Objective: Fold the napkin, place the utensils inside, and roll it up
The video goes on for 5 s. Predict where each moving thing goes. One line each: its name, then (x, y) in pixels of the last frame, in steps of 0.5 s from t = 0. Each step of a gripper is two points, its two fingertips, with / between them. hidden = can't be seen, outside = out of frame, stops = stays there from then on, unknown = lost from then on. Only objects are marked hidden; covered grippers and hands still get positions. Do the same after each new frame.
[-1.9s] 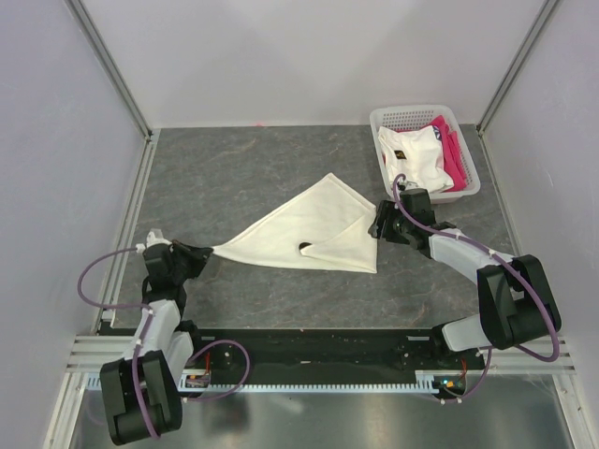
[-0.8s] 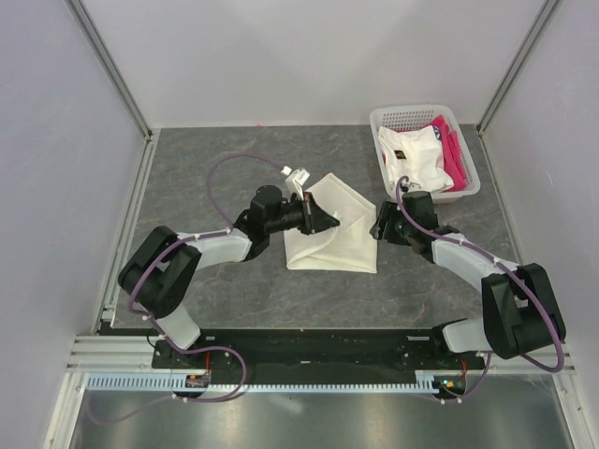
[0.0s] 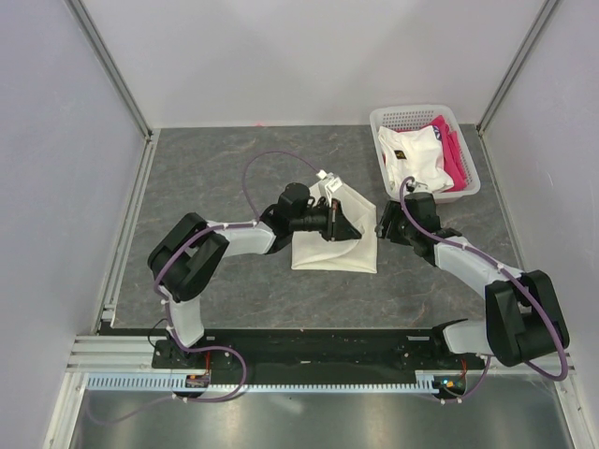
robot's left gripper: (361, 236)/(361, 236) (366, 242)/(366, 242) (367, 253)/(372, 255) (345, 236)/(361, 242) (284, 255)/(303, 253) (282, 267)/(298, 262) (289, 269)/(302, 264) (294, 266)/(304, 260) (296, 264)/(301, 261) (296, 262)/(296, 262) (290, 262)/(290, 262)
robot's right gripper: (376, 229)/(394, 233) (383, 227)/(401, 232) (384, 227)/(404, 233) (379, 236)/(398, 241) (372, 252)/(387, 256) (372, 259)/(380, 262) (371, 261)/(378, 264) (370, 261)/(377, 264) (369, 261)/(378, 264) (373, 243)/(391, 243) (315, 265)/(331, 253)

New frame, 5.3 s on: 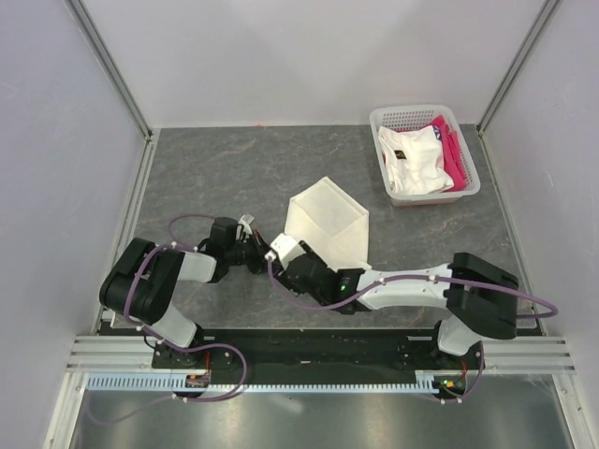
robot's left gripper: (288, 262)/(288, 262) (285, 260)/(285, 260) (283, 260)/(283, 260) (282, 260)/(282, 260) (271, 263)/(281, 251) (256, 250)/(271, 244) (257, 250)/(274, 251) (266, 250)/(284, 258) (274, 241)/(287, 249) (278, 231)/(291, 237) (265, 219)/(286, 224)
robot's right gripper: (288, 274)/(302, 258) (289, 279)/(302, 264) (302, 270)/(313, 260) (311, 269)/(314, 266) (312, 262)/(312, 262) (308, 263)/(308, 263) (305, 268)/(305, 268) (306, 265)/(306, 265) (309, 259)/(309, 259) stops

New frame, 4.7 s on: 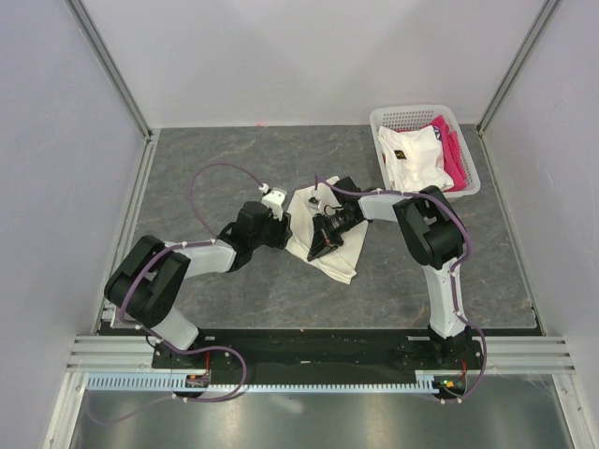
robot's left gripper: (278, 226)/(291, 232) (264, 217)/(284, 221) (275, 236)/(291, 241) (274, 238)/(290, 242) (276, 230)/(292, 234) (281, 226)/(293, 229) (289, 230)/(289, 230) (285, 234)/(285, 234) stops
robot's right gripper: (310, 259)/(310, 259) (311, 257)/(311, 257) (312, 256)/(312, 256) (312, 256)/(312, 256) (312, 256)/(312, 256) (312, 256)/(312, 256) (312, 253)/(312, 253) (314, 233)/(326, 229) (318, 260)/(330, 245) (325, 263)/(332, 253) (327, 263)/(327, 263)

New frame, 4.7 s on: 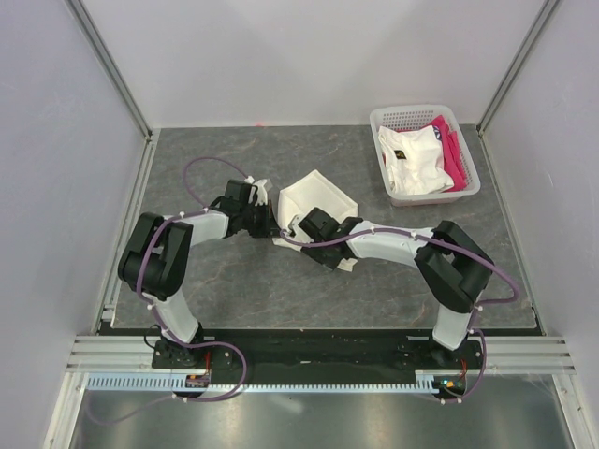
white cloth napkin: (317, 222) (319, 228) stops
robot's right gripper: (328, 263)/(333, 255) (321, 269)/(321, 269) (317, 275)/(317, 275) (311, 261)/(320, 251) (304, 289)/(311, 278) (320, 294)/(329, 283) (318, 276)/(326, 263) (296, 264)/(302, 251) (298, 260)/(304, 247) (302, 254)/(306, 246) (302, 254)/(303, 252)

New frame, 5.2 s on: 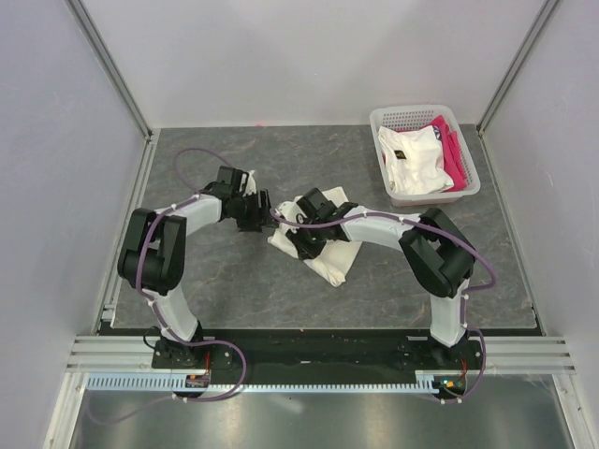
white cloth napkin: (319, 235) (316, 244) (313, 253) (313, 252) (312, 249) stops
robot's left gripper: (261, 229)/(278, 225) (259, 242)/(276, 235) (268, 249)/(275, 246) (272, 251)/(272, 251) stops
robot's right gripper: (301, 258)/(302, 256) (295, 274)/(296, 272) (295, 274)/(295, 273) (294, 273)/(296, 271) (301, 254)/(311, 243) (319, 304)/(329, 295) (325, 297)/(337, 288) (329, 293)/(341, 285) (304, 289)/(315, 272) (300, 278)/(309, 262) (303, 278)/(309, 267)

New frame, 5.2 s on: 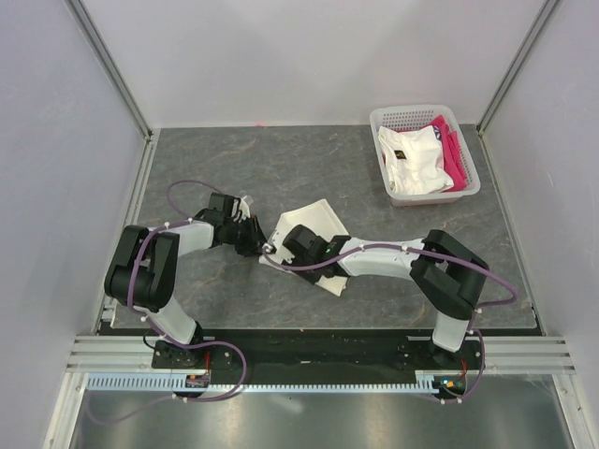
white cloth napkin: (311, 247) (305, 253) (303, 258) (303, 260) (303, 255) stops
robot's left gripper: (270, 253)/(274, 251) (253, 242)/(268, 237) (255, 251)/(267, 249) (261, 253)/(269, 251) (266, 255)/(266, 255) stops
robot's right gripper: (304, 277)/(307, 272) (301, 284)/(303, 281) (297, 287)/(298, 286) (297, 289)/(297, 289) (295, 289)/(298, 286) (301, 259)/(311, 247) (321, 289)/(332, 273) (326, 295)/(334, 282) (328, 290)/(332, 285) (313, 268)/(325, 252) (292, 287)/(299, 270)

